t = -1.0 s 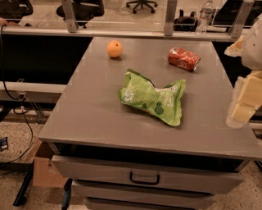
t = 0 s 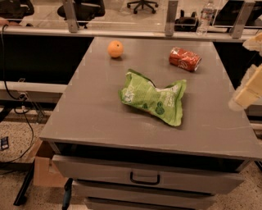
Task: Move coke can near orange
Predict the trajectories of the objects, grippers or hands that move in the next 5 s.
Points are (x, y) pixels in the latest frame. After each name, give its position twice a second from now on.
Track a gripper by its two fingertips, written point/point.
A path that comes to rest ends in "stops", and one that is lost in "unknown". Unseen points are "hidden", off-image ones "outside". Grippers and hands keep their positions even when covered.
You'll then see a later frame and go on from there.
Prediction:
robot gripper: (232, 106)/(244, 44) (229, 93)/(253, 41) (225, 87)/(250, 42) (222, 82)/(248, 42) (216, 77)/(241, 43) (209, 73)/(233, 46) (201, 74)/(221, 50) (192, 74)/(212, 49) (183, 71)/(203, 47) (182, 67)/(198, 47) (182, 64)/(190, 52)

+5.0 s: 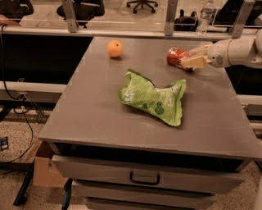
red coke can: (182, 59) (170, 52) (158, 52) (149, 55) (145, 57) (139, 54) (136, 53) (136, 54) (136, 57) (137, 58) (138, 59)
robot gripper: (182, 64)/(190, 52) (171, 56)/(178, 45) (160, 56)/(166, 44) (151, 58)/(156, 46) (146, 59)/(151, 48) (140, 56)/(146, 46) (135, 55)/(142, 45) (135, 56)/(142, 45) (133, 59)/(142, 48) (143, 58)/(155, 46) (154, 57)/(169, 43)

